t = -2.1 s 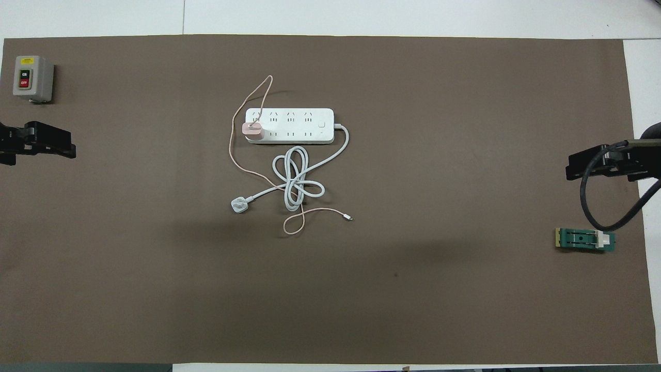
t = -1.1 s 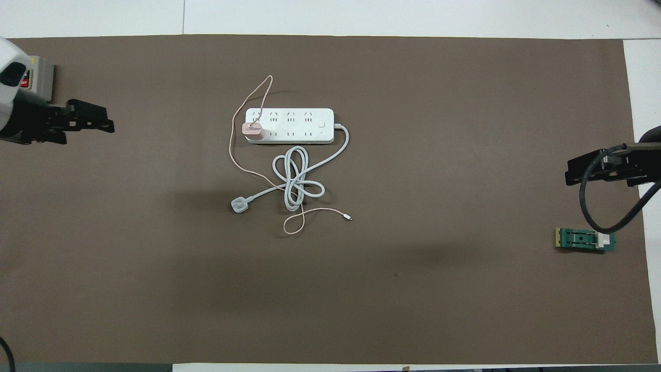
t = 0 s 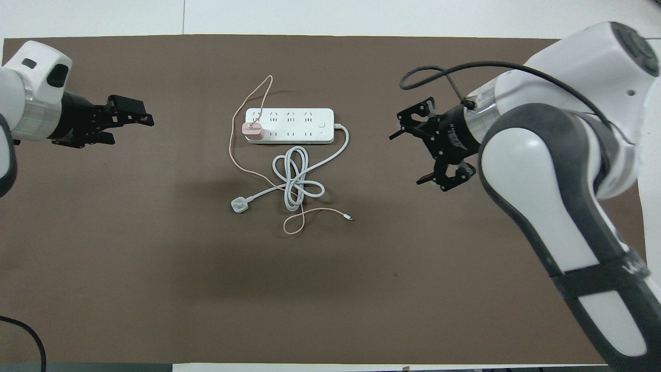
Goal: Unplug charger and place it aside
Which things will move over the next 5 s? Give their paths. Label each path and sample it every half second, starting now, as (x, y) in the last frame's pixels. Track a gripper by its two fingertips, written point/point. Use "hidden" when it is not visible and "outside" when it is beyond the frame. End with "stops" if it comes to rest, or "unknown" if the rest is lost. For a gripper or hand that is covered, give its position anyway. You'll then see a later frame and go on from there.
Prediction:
pink charger: (252, 130) (252, 130) (252, 130) (252, 130) (252, 130) (252, 130) (252, 130) (252, 130) (222, 127) (171, 122) (86, 137)
robot's left gripper: (127, 111)/(100, 136) (124, 105)/(99, 132) (149, 127)/(118, 156) (179, 107)/(170, 151) (232, 97)/(235, 132) (250, 109)/(252, 143) (255, 125)/(256, 140) (254, 126)/(255, 138) (253, 126)/(254, 137) (189, 115)/(188, 127) (67, 136)/(62, 148)
robot's right gripper: (375, 177)/(360, 135) (333, 156)/(328, 118) (327, 145)/(323, 111) (322, 138)/(317, 104) (315, 142)/(310, 108) (324, 142)/(319, 110) (323, 142)/(318, 110) (323, 142)/(318, 110) (323, 142)/(318, 110) (323, 142)/(318, 110) (328, 138)/(322, 105)

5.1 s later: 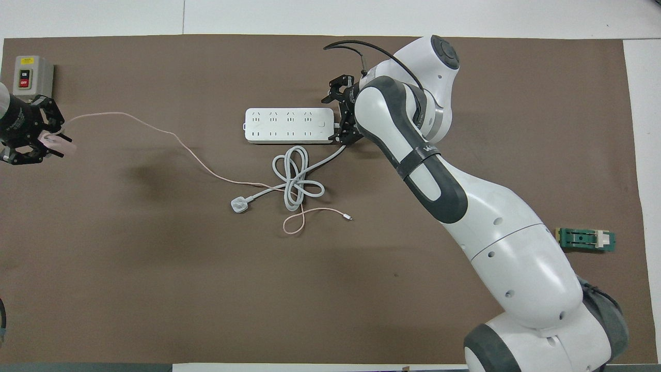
pink charger: (58, 143) (114, 167) (117, 165) (120, 162) stops
robot's left gripper: (68, 145)/(61, 156) (89, 135)/(66, 171) (62, 133)/(19, 162) (41, 170)/outside (88, 171)/(33, 176) (70, 166)/(13, 171) (64, 166)/(8, 170) (68, 165)/(13, 170) (73, 169)/(19, 174) stops
robot's right gripper: (339, 129)/(333, 94) (410, 126)/(387, 87) (481, 118)/(443, 89) (481, 118)/(443, 89) (500, 115)/(458, 91) (504, 114)/(461, 92) (504, 114)/(461, 92) (516, 109)/(470, 93) (516, 109)/(470, 93) (524, 106)/(476, 94) (528, 105)/(479, 95)

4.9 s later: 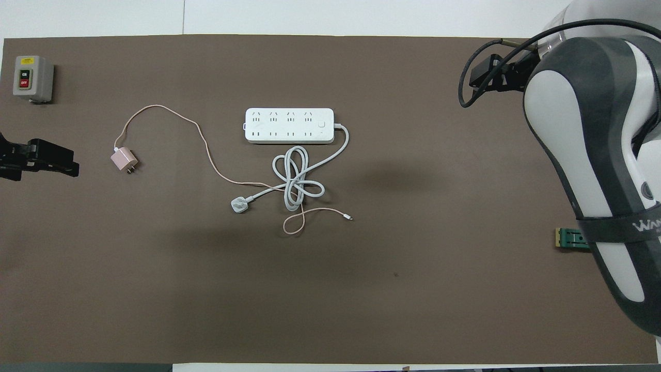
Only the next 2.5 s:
robot's right gripper: (528, 105)/(479, 95) (528, 105)/(479, 95) (537, 102)/(487, 96) (612, 104)/(553, 110) (615, 118)/(557, 126) (618, 154)/(560, 162)

